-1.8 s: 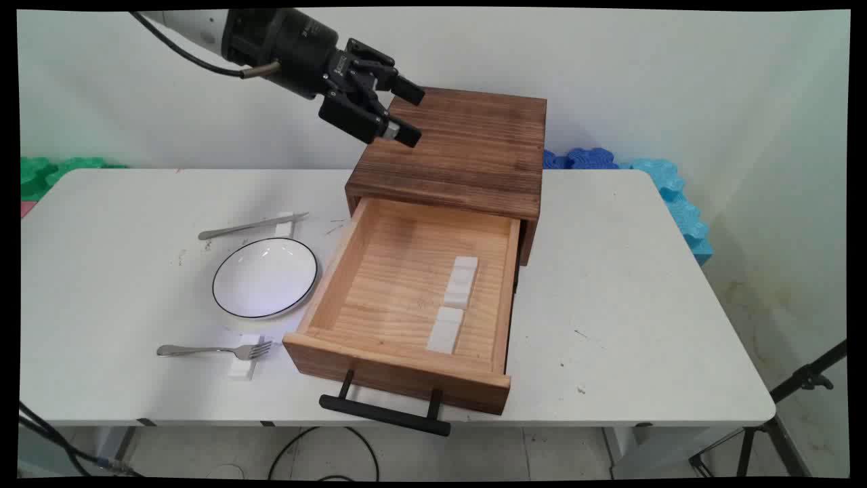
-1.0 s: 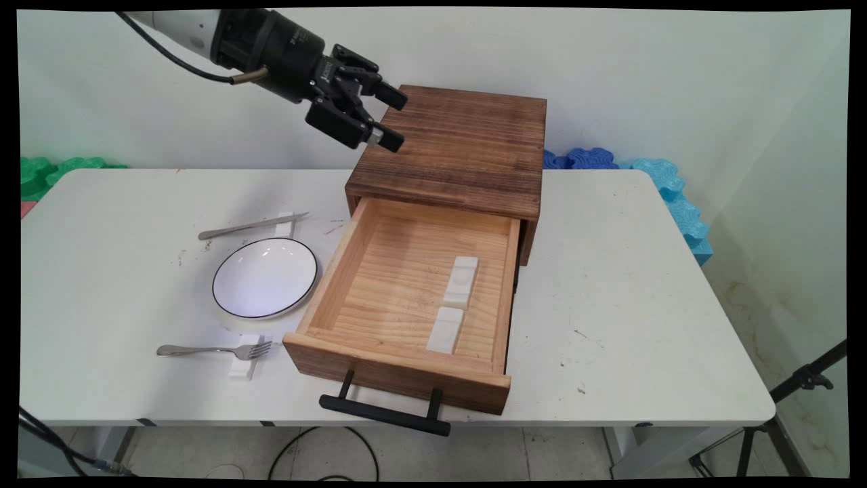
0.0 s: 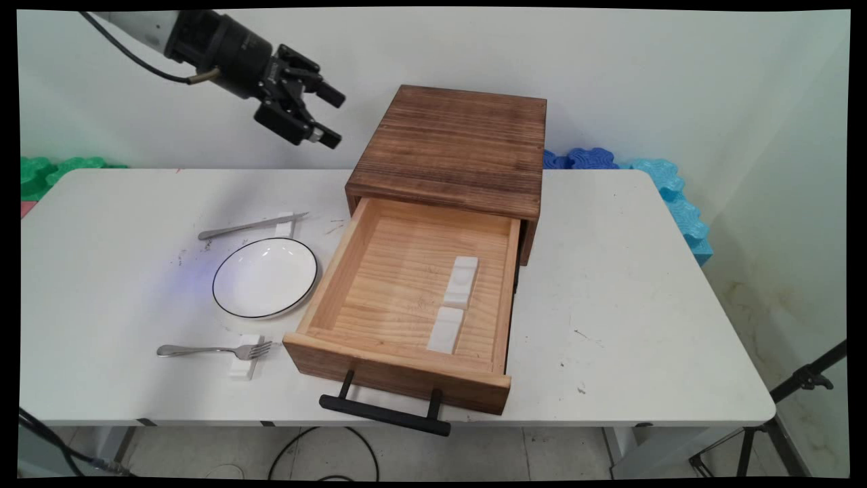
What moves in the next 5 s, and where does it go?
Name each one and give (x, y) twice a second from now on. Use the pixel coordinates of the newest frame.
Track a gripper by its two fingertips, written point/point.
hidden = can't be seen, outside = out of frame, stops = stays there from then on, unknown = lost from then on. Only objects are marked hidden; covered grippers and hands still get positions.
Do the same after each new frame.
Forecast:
black robot gripper: (337, 142)/(343, 102) (296, 153)/(300, 113) (262, 173)/(266, 135) (246, 194)/(252, 158) (245, 208)/(250, 173) (246, 221)/(250, 187) (247, 229)/(252, 195) (249, 234)/(254, 199) (252, 236)/(256, 204) (257, 230)/(259, 214) (260, 226)/(261, 220)

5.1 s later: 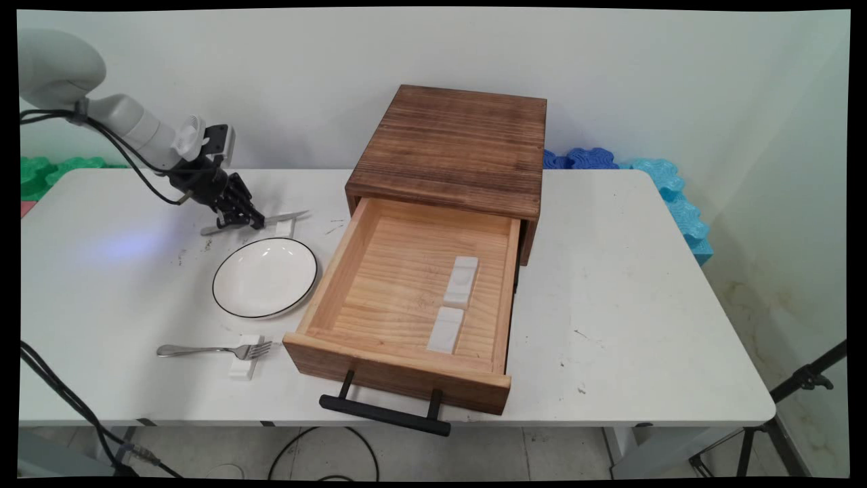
silver table knife: (253, 222) (245, 215) (236, 208) (229, 197) (226, 187) (235, 188) (263, 195) (304, 204) (351, 214) (390, 229) (405, 240)
black robot gripper: (260, 226)/(261, 220) (252, 219)/(253, 212) (243, 212)/(245, 205) (235, 201)/(237, 194) (231, 192)/(234, 184) (239, 193)/(243, 185) (267, 200)/(272, 192) (307, 211)/(313, 201) (354, 221)/(359, 213) (392, 235)/(396, 226) (407, 244)/(411, 235)

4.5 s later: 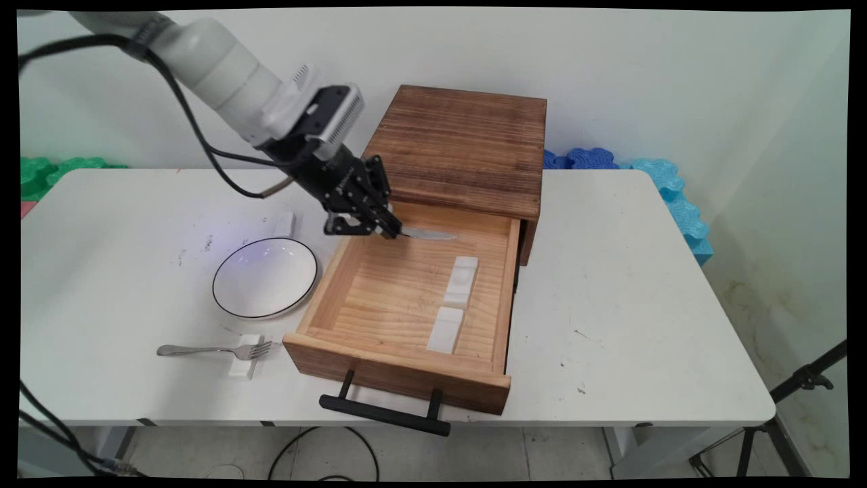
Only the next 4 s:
silver table knife: (393, 230) (406, 240) (420, 250) (432, 259) (435, 263) (436, 266) stops
black robot gripper: (394, 236)/(398, 226) (408, 245)/(412, 236) (422, 254)/(425, 246) (435, 263)/(438, 255) (439, 268)/(442, 260) (442, 272)/(444, 264) (444, 274)/(446, 266) (445, 277)/(448, 263) (443, 282)/(450, 260)

